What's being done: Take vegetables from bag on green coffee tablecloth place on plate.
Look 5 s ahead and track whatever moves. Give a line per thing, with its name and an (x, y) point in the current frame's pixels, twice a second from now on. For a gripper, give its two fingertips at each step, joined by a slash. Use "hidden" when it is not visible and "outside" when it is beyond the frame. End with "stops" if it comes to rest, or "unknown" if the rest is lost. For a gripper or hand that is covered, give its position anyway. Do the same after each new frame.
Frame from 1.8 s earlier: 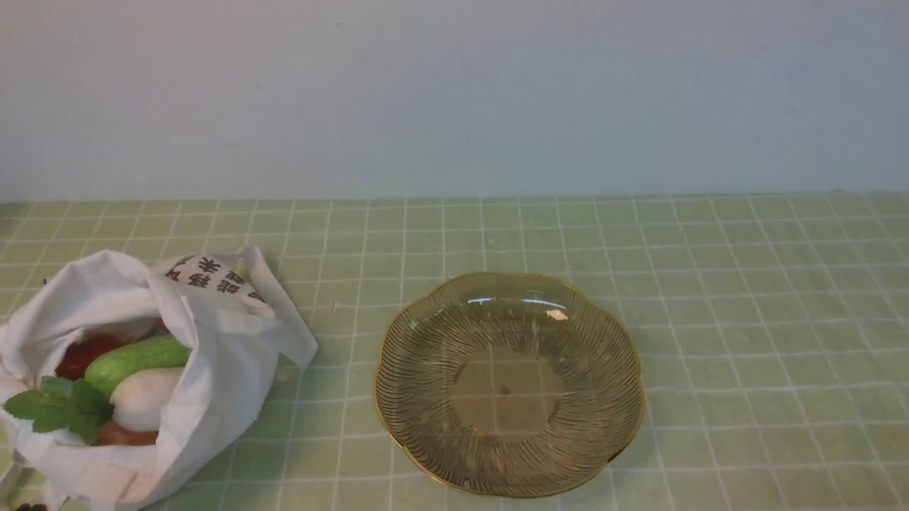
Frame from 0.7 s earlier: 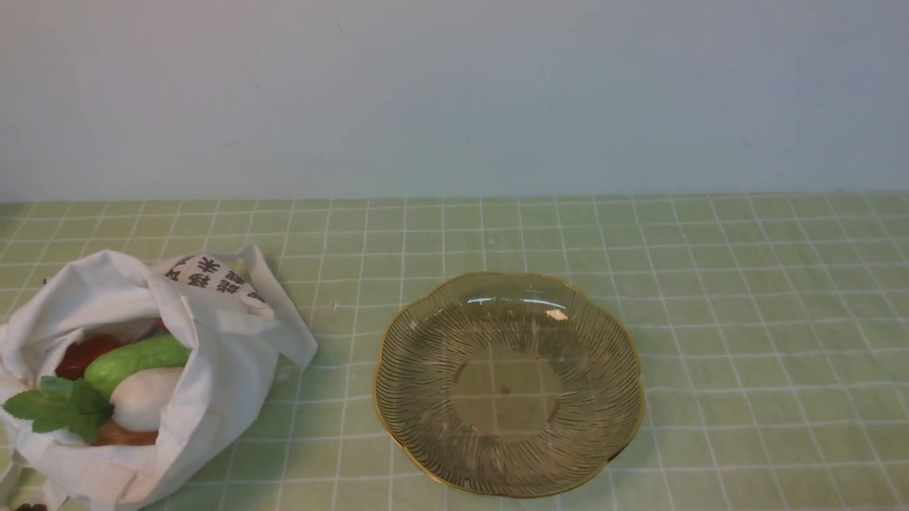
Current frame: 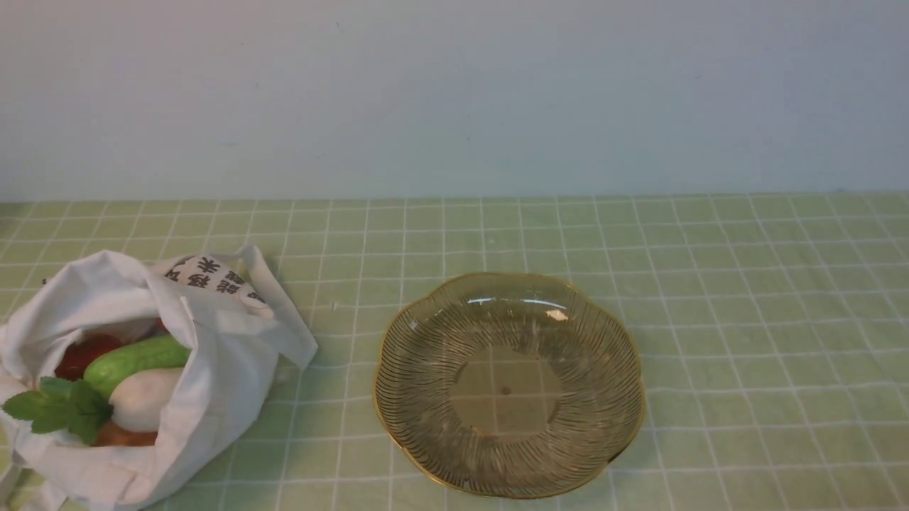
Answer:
white radish with green leaves: (131, 400) (131, 400) (131, 400) (131, 400) (121, 410) (112, 420) (102, 430) (135, 397) (134, 398) (134, 399) (129, 403)
robot's left gripper: outside outside (77, 388)/(79, 388) (35, 363)/(85, 370) (52, 405)/(98, 415) (56, 388)/(56, 388) outside (69, 318)/(69, 318) (115, 353)/(145, 364) (123, 373)/(168, 405) (135, 388)/(180, 419)

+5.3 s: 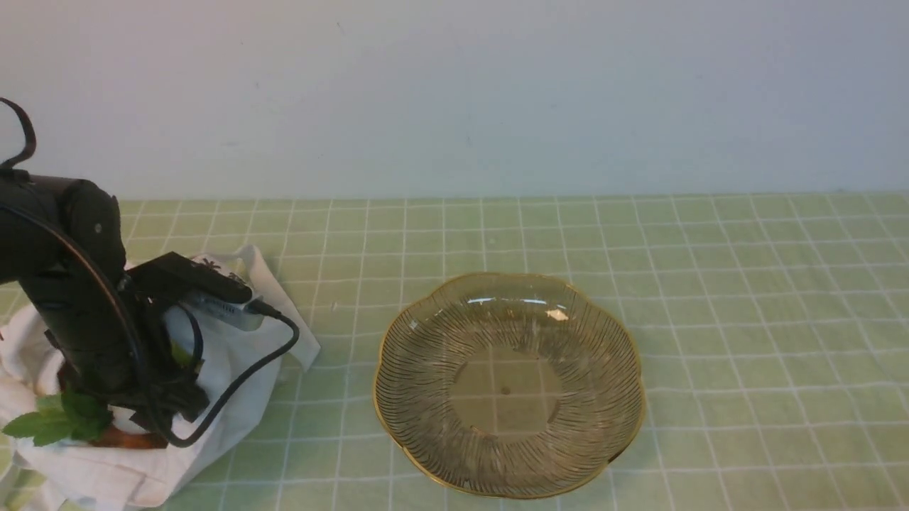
white radish with green leaves: (125, 406) (74, 341) (60, 324) (239, 330) (419, 337) (467, 361) (479, 383) stops
robot's left gripper: (135, 411)/(177, 435) outside/(56, 393) outside/(37, 402) (246, 325)/(291, 353) (426, 363)/(467, 386) (439, 343)/(487, 368) (388, 237)/(393, 240) (137, 93)/(137, 93) outside outside outside

